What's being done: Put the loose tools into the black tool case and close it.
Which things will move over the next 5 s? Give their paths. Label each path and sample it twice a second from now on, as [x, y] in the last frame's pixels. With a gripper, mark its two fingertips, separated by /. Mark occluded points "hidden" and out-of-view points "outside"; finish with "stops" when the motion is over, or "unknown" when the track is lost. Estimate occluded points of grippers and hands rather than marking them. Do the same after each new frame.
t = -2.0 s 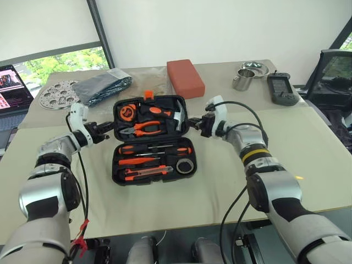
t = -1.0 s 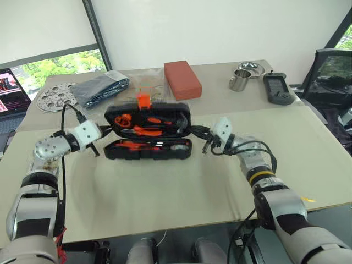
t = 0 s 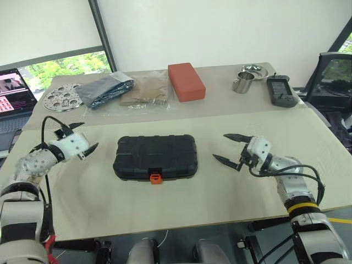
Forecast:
black tool case with orange latch: [155, 157] [155, 157] [153, 144] stops
left gripper: [85, 123]/[98, 143] [133, 103]/[145, 115] [153, 138]/[156, 140] [153, 137]/[156, 139] [154, 141]/[157, 142] [156, 140]/[159, 141] [157, 140]/[160, 141] stops
right gripper: [223, 135]/[212, 155] [195, 178]/[191, 189] [198, 137]/[196, 139] [185, 159]/[179, 164] [173, 160]/[164, 166] [163, 161]/[159, 164] [163, 160]/[161, 163] [164, 160]/[161, 162] [162, 160]/[158, 163] [164, 160]/[161, 162] [166, 157]/[162, 160]

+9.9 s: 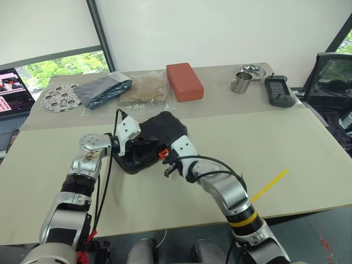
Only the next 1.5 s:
left gripper: [156, 138]/[158, 140] [155, 137]/[158, 139] [152, 136]/[155, 137] [114, 140]/[121, 144]
right gripper: [168, 154]/[165, 157] [163, 143]/[160, 147] [165, 141]/[162, 144] [210, 144]/[198, 157]

